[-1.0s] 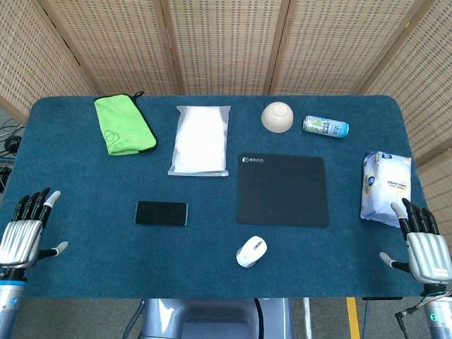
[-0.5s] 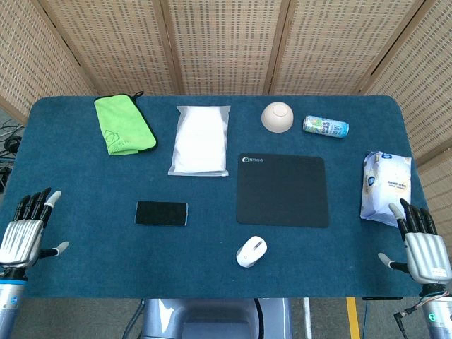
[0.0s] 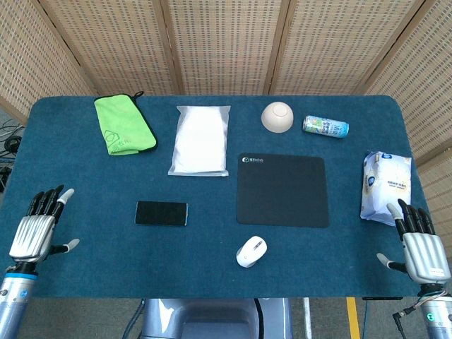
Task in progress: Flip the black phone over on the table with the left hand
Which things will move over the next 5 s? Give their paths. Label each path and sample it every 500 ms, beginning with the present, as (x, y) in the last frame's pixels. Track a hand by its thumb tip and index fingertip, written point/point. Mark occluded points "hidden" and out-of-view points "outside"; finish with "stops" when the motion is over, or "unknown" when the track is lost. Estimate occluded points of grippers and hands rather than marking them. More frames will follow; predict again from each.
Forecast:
left robot hand: (78, 240)/(73, 189) (111, 227)/(114, 185) (142, 228)/(148, 191) (161, 227)/(168, 194) (170, 227)/(177, 195) (175, 228)/(183, 196) (177, 228)/(185, 197) (178, 229)/(186, 198) (179, 229)/(186, 198) (178, 227)/(186, 197) (177, 224)/(185, 194)
right robot hand: (378, 254)/(388, 204) (376, 255)/(386, 205) (378, 254)/(390, 204) (380, 253)/(393, 203) (381, 253)/(394, 203) (382, 253)/(397, 202) (384, 252)/(399, 202) stops

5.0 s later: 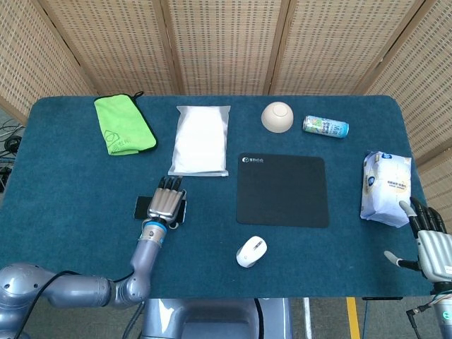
phone with black screen and blue back: (160, 209) (159, 205) (159, 200) (153, 195) (147, 192) (144, 190) (139, 189) (133, 191) (118, 196) (116, 208) (116, 208)
left robot hand: (177, 224)/(185, 194) (175, 219)/(182, 188) (173, 214)/(177, 181) (167, 208)/(168, 176) (162, 205)/(161, 174) (157, 201)/(155, 171) (148, 202)/(144, 172) (132, 204)/(127, 181) (102, 208)/(95, 206) (90, 220)/(76, 203) (84, 229)/(66, 180)

